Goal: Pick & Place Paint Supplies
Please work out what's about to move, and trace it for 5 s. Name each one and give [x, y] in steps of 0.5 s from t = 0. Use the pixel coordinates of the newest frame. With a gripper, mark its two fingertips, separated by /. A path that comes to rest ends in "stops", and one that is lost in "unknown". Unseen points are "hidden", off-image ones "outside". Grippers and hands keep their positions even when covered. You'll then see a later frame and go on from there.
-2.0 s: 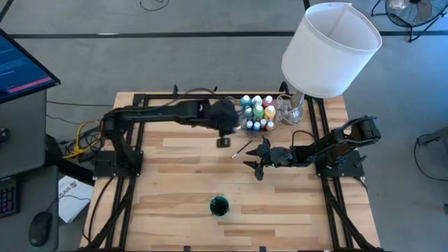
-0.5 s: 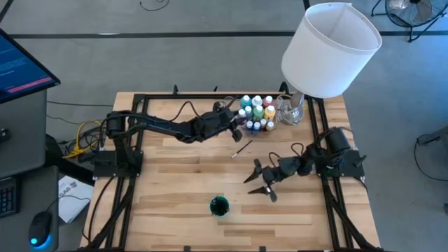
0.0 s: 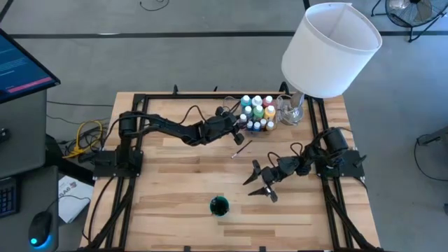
robot's left gripper: [244, 118]/[245, 120] [244, 118]/[245, 119] [244, 121]/[245, 123] [244, 122]/[246, 124] [243, 123]/[246, 126] [243, 123]/[246, 126] [243, 122]/[245, 126] [244, 120]/[247, 126] [244, 126]/[247, 134] [222, 138]/[225, 143] [221, 147]/[222, 152]
robot's right gripper: [247, 194]/[243, 185] [248, 194]/[243, 185] [248, 194]/[243, 185] [248, 194]/[243, 185] [248, 194]/[243, 185] [248, 194]/[243, 185] [248, 194]/[243, 185] [248, 194]/[243, 184] [248, 194]/[244, 184] [254, 180]/[253, 170] [250, 166]/[252, 158]

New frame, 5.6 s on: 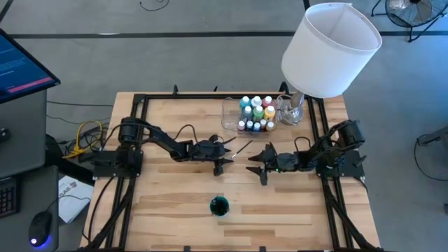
robot's left gripper: [231, 152]/[232, 157] [229, 148]/[231, 153] [228, 147]/[229, 152] [227, 150]/[227, 150] [226, 151]/[226, 151] [226, 151]/[226, 151] [223, 150]/[223, 150] [211, 142]/[211, 142] [201, 144]/[201, 144] stops
robot's right gripper: [246, 167]/[248, 159] [246, 167]/[248, 159] [246, 167]/[248, 159] [246, 167]/[248, 159] [246, 167]/[248, 159] [244, 166]/[246, 158] [241, 167]/[243, 159] [242, 150]/[245, 143] [236, 146]/[239, 140] [237, 144]/[239, 140] [240, 147]/[242, 144]

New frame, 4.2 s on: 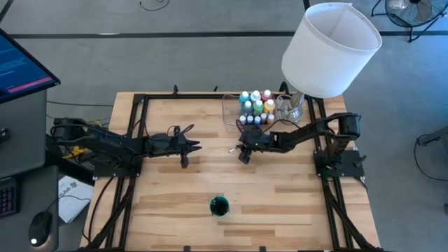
thin black paintbrush: [241, 145] [241, 146] [242, 146] [236, 154] [233, 160] [233, 162] [234, 161] [235, 159] stops
robot's left gripper: [200, 144]/[200, 144] [200, 145]/[200, 145] [200, 145]/[200, 145] [200, 145]/[200, 145] [198, 148]/[198, 148] [196, 149]/[196, 149] [192, 152]/[192, 152] [189, 157]/[189, 157] stops
robot's right gripper: [236, 144]/[239, 139] [238, 146]/[240, 142] [239, 150]/[241, 146] [235, 152]/[238, 148] [229, 154]/[231, 150] [228, 165]/[229, 160] [231, 147]/[233, 143] [228, 155]/[229, 150] [223, 154]/[224, 150] [221, 150]/[222, 146] [225, 152]/[226, 148]

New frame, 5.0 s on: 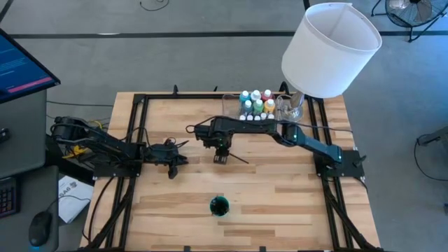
robot's right gripper: [225, 152]/[226, 148] [225, 156]/[226, 151] [226, 155]/[227, 154] [226, 155]/[226, 155] [224, 157]/[224, 154] [223, 155]/[223, 154] [225, 152]/[225, 152] [218, 148]/[218, 148] [207, 135]/[207, 135] [203, 156]/[203, 156] [205, 184]/[205, 184]

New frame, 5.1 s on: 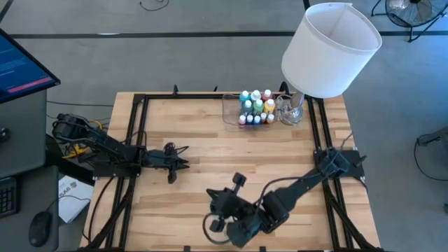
robot's left gripper: [188, 164]/[188, 164] [187, 171]/[187, 171] [186, 175]/[186, 175] stops
robot's right gripper: [207, 187]/[207, 187] [218, 204]/[218, 204] [225, 200]/[225, 200] [220, 197]/[220, 197] [225, 195]/[225, 195] [223, 194]/[223, 194] [220, 196]/[224, 191] [216, 190]/[221, 185] [217, 184]/[218, 184] [223, 187]/[223, 187] [222, 188]/[222, 188]

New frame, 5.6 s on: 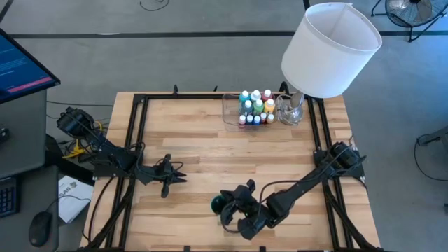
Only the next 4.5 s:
robot's left gripper: [186, 178]/[186, 178] [186, 178]/[186, 178] [186, 178]/[186, 178] [186, 178]/[186, 178] [186, 178]/[186, 178] [186, 177]/[186, 177] [189, 165]/[189, 165] [192, 150]/[192, 150] [197, 142]/[197, 142] [198, 140]/[198, 140]
robot's right gripper: [221, 191]/[221, 191] [221, 191]/[221, 191] [221, 191]/[221, 191] [213, 192]/[213, 192] [204, 190]/[204, 190] [195, 191]/[195, 191] [204, 155]/[204, 155] [233, 120]/[233, 120] [252, 119]/[252, 119] [266, 122]/[266, 122]

